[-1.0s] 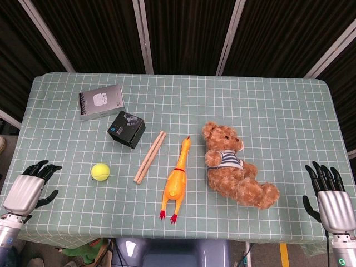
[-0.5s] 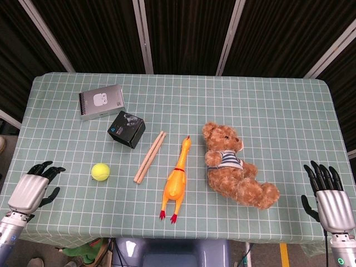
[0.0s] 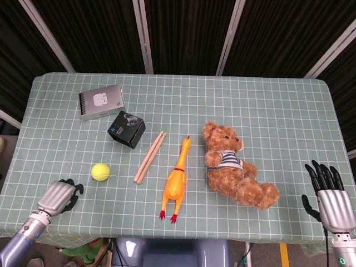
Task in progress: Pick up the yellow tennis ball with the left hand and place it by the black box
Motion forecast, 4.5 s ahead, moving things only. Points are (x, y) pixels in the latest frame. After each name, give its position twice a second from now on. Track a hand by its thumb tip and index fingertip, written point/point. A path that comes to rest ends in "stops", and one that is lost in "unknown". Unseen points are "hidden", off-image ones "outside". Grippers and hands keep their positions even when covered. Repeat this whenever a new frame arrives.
yellow tennis ball: (100, 172) (100, 172) (105, 164) (108, 158) (110, 152) (113, 145) (120, 141) hidden hidden hidden
left robot hand: (77, 196)/(82, 194) (88, 191)/(94, 187) (96, 185)/(102, 179) (103, 178)/(109, 171) (106, 169)/(111, 164) (108, 163)/(114, 159) (112, 157)/(118, 153) (112, 155)/(120, 145) (110, 165)/(121, 146) (87, 181)/(94, 150)

